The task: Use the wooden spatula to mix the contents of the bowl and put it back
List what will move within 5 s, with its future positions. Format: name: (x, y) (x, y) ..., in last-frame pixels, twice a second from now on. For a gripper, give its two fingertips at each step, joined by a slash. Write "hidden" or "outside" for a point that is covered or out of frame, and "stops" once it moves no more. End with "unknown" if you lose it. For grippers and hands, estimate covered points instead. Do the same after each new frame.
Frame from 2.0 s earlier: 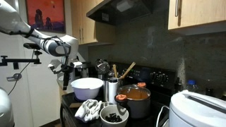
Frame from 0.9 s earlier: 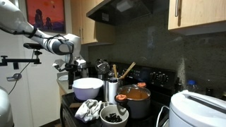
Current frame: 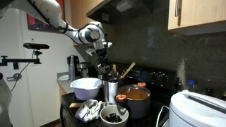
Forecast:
slotted wooden spatula: (124, 75) (124, 75) (124, 75) (124, 75) (124, 75) (124, 75) (124, 73) (122, 69) (121, 61) (121, 55) (118, 57)
gripper: (107, 70)/(103, 67) (118, 66)/(114, 64) (125, 70)/(120, 67) (127, 71)/(123, 68) (131, 72)/(126, 70) (132, 72)/(129, 71) (131, 70)/(130, 70) (128, 65)/(128, 65) (128, 55)/(127, 55) (129, 47)/(129, 47) (127, 50)/(126, 51)

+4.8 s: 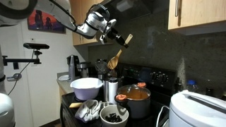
slotted wooden spatula: (119, 53) (115, 63) (113, 71) (113, 79) (116, 81) (117, 83) (117, 83) (117, 84) (118, 85) (122, 92) (121, 99)
gripper: (128, 47)/(127, 48) (125, 57)/(125, 57) (123, 68)/(123, 68) (122, 75)/(122, 75) (126, 75)/(127, 75) (128, 78)/(129, 78) (128, 78)/(129, 78) (128, 78)/(129, 78) (128, 79)/(129, 79) (133, 84)/(134, 84) (131, 95)/(132, 95)

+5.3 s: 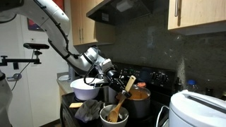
slotted wooden spatula: (120, 101) (121, 100) (127, 98) (128, 97) (125, 100) (123, 101) (129, 96) (128, 98) (125, 100) (124, 102) (128, 98)
gripper: (129, 97)/(130, 96) (129, 96)/(130, 96) (135, 92)/(136, 91) (137, 90)/(138, 90) (136, 95)/(136, 94) (133, 97)/(134, 96) (139, 91)/(140, 91) (141, 90)/(141, 89) (137, 94)/(137, 93) (133, 97)/(134, 97) (140, 91)/(140, 91)

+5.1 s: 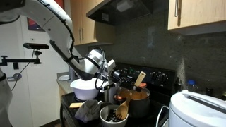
slotted wooden spatula: (130, 96) (127, 99) (128, 84) (130, 68) (129, 63) (129, 62) (128, 61) (127, 64) (124, 66) (124, 72) (123, 74)
gripper: (140, 91)/(141, 90) (139, 93)/(139, 93) (138, 89)/(138, 88) (139, 59)/(139, 59) (136, 37)/(136, 37) (135, 42)/(135, 42) (135, 53)/(134, 53) (133, 58)/(133, 58) (130, 61)/(130, 61) (129, 62)/(127, 61) (132, 59)/(129, 56)

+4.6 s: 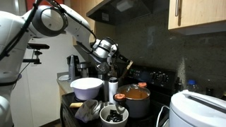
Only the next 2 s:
gripper: (129, 62)/(127, 60) (133, 57)/(130, 55) (137, 51)/(135, 51) (138, 57)/(136, 59) (127, 69)/(125, 71)

